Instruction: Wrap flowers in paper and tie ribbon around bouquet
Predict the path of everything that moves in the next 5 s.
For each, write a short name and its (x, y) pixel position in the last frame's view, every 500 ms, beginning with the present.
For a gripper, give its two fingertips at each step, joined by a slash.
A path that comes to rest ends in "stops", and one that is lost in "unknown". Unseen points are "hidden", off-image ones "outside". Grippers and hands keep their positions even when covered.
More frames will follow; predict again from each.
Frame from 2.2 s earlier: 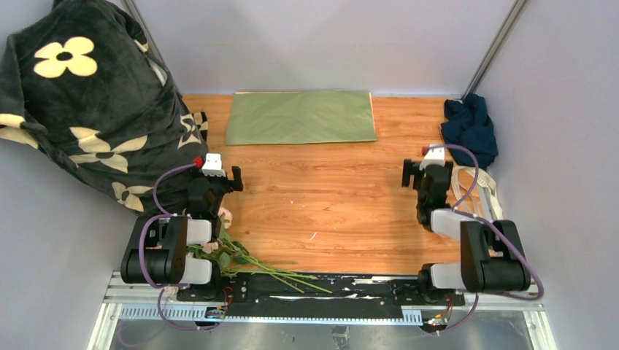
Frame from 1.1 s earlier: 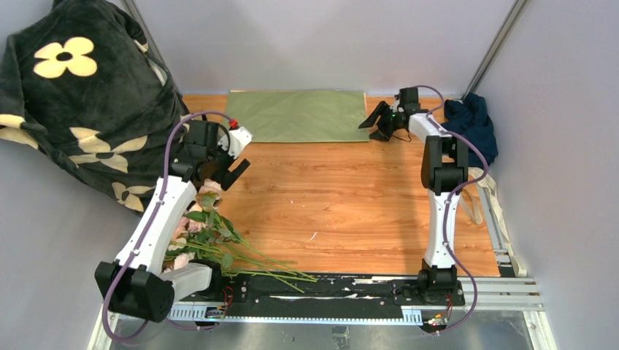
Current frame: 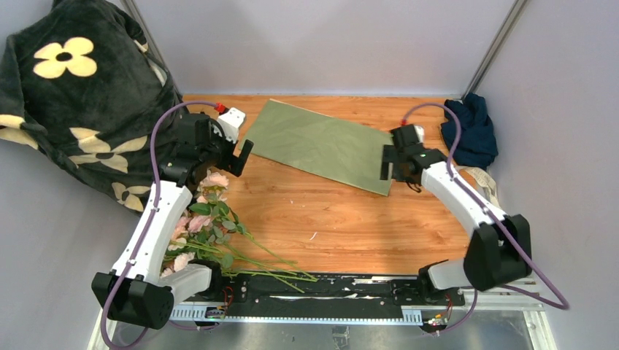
green and peach wrapping paper: (321, 146) (321, 146) (321, 146) (321, 146) (321, 146) (321, 146) (314, 149) (298, 157) (295, 160) (296, 163) (301, 179)
peach flower stem with bud: (248, 230) (265, 222) (282, 215) (301, 207) (349, 192) (397, 176) (420, 169) stops
robot's left gripper: (219, 145)/(246, 159) (219, 149)/(245, 163) (213, 148)/(240, 162) (204, 140)/(232, 152) (221, 152)/(245, 166) (240, 167)/(255, 179) (243, 150)/(257, 160) (250, 140)/(264, 154) (242, 162)/(257, 180) (231, 163)/(246, 177) (258, 155)/(270, 171)
robot's right gripper: (388, 176)/(415, 178) (254, 251)/(261, 224) (257, 241)/(257, 241) (326, 203)/(326, 203) (416, 174)/(437, 175) (396, 142)/(412, 143) (381, 157)/(385, 158) (334, 222)/(340, 221) (341, 152)/(359, 149) (320, 159)/(330, 158) (324, 193)/(327, 193)

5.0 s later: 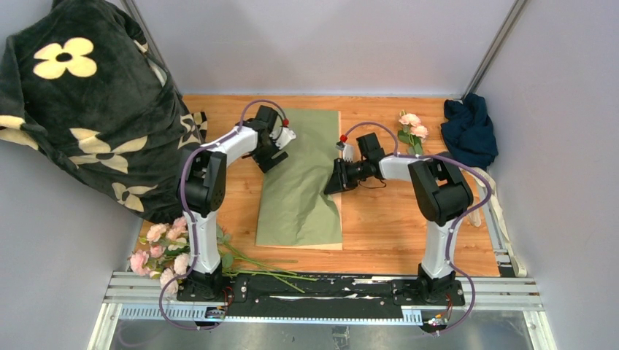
green and peach wrapping paper: (302, 179) (281, 168) (277, 166) (275, 166) (284, 169) (293, 172) (302, 172) (313, 165) (308, 166) (316, 177) (322, 185)
robot's left gripper: (255, 154)/(266, 170) (262, 154)/(274, 174) (254, 191)/(261, 217) (254, 197)/(259, 223) (255, 198)/(260, 223) (262, 189)/(268, 215) (265, 166)/(274, 196) (262, 150)/(275, 170) (252, 142)/(252, 142) (250, 171)/(250, 171) (248, 176)/(248, 176)
robot's right gripper: (324, 192)/(327, 192) (318, 185)/(327, 186) (307, 180)/(316, 183) (302, 181)/(310, 186) (295, 188)/(301, 191) (300, 174)/(300, 174) (311, 129)/(311, 129) (313, 129)/(313, 129) (333, 129)/(351, 132) (375, 168)/(395, 170) (387, 172)/(402, 173)

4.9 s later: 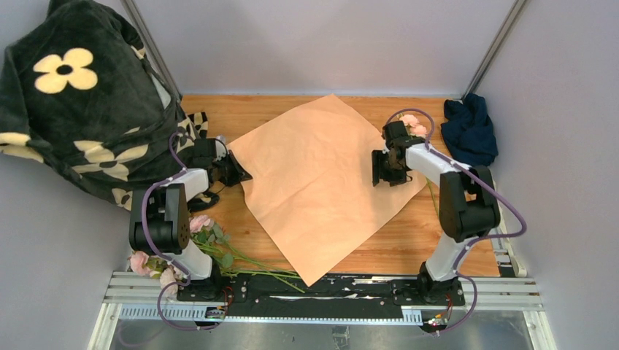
green and peach wrapping paper: (322, 185) (322, 185) (322, 185) (343, 182) (354, 179) stops
peach flower stem with bud: (425, 168) (425, 168) (430, 162) (431, 114) (383, 138) (360, 163) stops
pale pink flower stem: (232, 273) (232, 273) (232, 273) (232, 273) (232, 273) (232, 273) (232, 273) (232, 273) (231, 263) (256, 230) (344, 159)
robot's left gripper: (251, 176)/(251, 176) (248, 177)/(248, 177) (246, 181)/(246, 181) (271, 185)/(271, 185) (276, 182)/(284, 178) (243, 150)/(269, 152) (198, 163)/(226, 179) (193, 173)/(221, 187) (194, 173)/(221, 187) (183, 143)/(215, 159) (164, 127)/(201, 141)
robot's right gripper: (375, 183)/(390, 184) (416, 146)/(439, 150) (420, 149)/(422, 149) (467, 103)/(467, 103) (364, 123)/(364, 123) (350, 131)/(371, 131) (268, 257)/(269, 247) (252, 275)/(252, 265) (245, 270)/(245, 268) (255, 220)/(255, 220) (343, 161)/(343, 161)

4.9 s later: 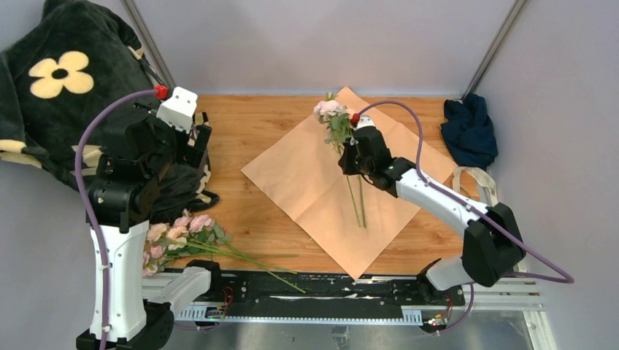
peach flower stem: (217, 250) (217, 250) (217, 250) (217, 250) (217, 247) (252, 189) (293, 169) (331, 170) stops
pink flower stem: (240, 255) (240, 255) (240, 255) (239, 254) (237, 249) (239, 249) (240, 249) (240, 249) (240, 249) (239, 248) (236, 241)
robot's left gripper: (161, 123)/(199, 138) (176, 149)/(208, 164) (175, 154)/(208, 168) (176, 157)/(208, 171) (176, 156)/(209, 171) (173, 153)/(206, 168) (152, 140)/(190, 153) (157, 145)/(194, 159) (162, 151)/(198, 165) stops
robot's right gripper: (340, 162)/(340, 162) (336, 163)/(357, 157) (254, 251)/(256, 245) (251, 262)/(251, 260) (249, 255)/(249, 255) (264, 212)/(264, 212) (348, 183)/(348, 183) (321, 184)/(340, 177) (247, 257)/(252, 244) (230, 252)/(235, 242) (232, 243)/(232, 243)

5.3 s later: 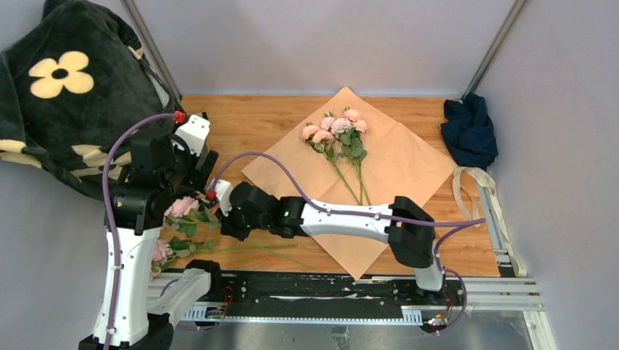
pink flower stem: (233, 233) (322, 170) (342, 171) (342, 171) (342, 171) (342, 171) (342, 171) (340, 169) (335, 161) stops
pink flower stem: (213, 250) (213, 250) (213, 250) (213, 250) (212, 247) (224, 240) (278, 210) (339, 161) (340, 166) (340, 166) (340, 161)
robot's left gripper: (166, 153)/(201, 167) (166, 152)/(201, 166) (165, 152)/(200, 166) (166, 152)/(200, 166) (165, 152)/(200, 166) (165, 152)/(200, 166) (166, 145)/(201, 159) (183, 149)/(214, 165) (260, 192)/(268, 216) (288, 202)/(279, 228) (311, 199)/(300, 221)
robot's right gripper: (223, 229)/(223, 229) (324, 158)/(324, 158) (332, 147)/(351, 140) (232, 267)/(233, 244) (225, 258)/(227, 241) (232, 249)/(232, 249) (309, 193)/(309, 193) (341, 156)/(349, 157) (346, 168)/(367, 166) (344, 183)/(352, 181) (342, 180)/(342, 180)

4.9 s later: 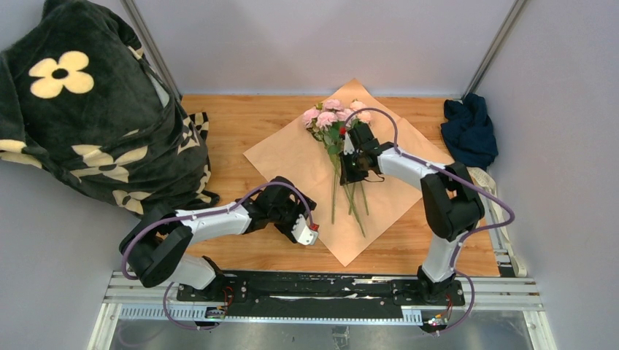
pink flower stem: (335, 161) (333, 161) (337, 161) (341, 161) (345, 161) (348, 161) (349, 161) (341, 161) stops
pink flower stem: (339, 165) (345, 136) (346, 143) stops
robot's left gripper: (309, 200)/(298, 221) (312, 202)/(303, 217) (310, 207)/(304, 215) (307, 215)/(307, 215) (307, 216)/(307, 216) (308, 217)/(308, 217) (307, 218)/(307, 218) (310, 220)/(309, 222) (330, 227)/(319, 246) (343, 223)/(334, 245) (342, 222)/(335, 242)
robot's right gripper: (342, 183)/(342, 183) (340, 153)/(347, 154) (329, 168)/(350, 164) (336, 178)/(349, 173) (342, 172)/(362, 165) (347, 175)/(366, 172) (378, 171)/(378, 171) (361, 180)/(361, 180) (357, 199)/(370, 198) (366, 239)/(381, 245) (356, 234)/(368, 241)

